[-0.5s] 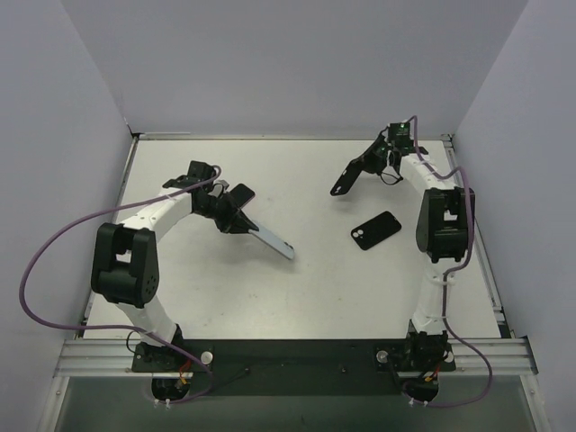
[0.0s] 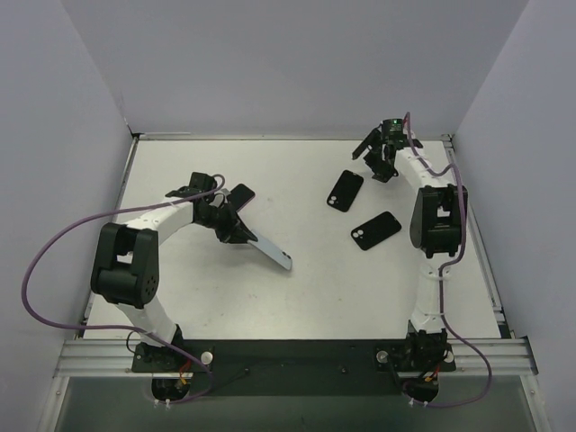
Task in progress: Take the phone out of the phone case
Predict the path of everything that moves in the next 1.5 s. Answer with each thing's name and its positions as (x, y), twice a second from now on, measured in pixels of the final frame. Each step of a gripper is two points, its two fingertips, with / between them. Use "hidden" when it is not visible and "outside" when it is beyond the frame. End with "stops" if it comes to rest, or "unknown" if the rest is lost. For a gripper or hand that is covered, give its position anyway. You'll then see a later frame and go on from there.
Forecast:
light blue phone: (269, 250) (270, 262) (271, 266) (271, 266)
robot's left gripper: (255, 241)/(256, 240) (248, 261)/(261, 249) (225, 257)/(248, 246) (212, 257)/(237, 249)
robot's right gripper: (357, 158)/(373, 174) (380, 172)/(406, 191) (381, 211)/(411, 227) (393, 248)/(423, 264)

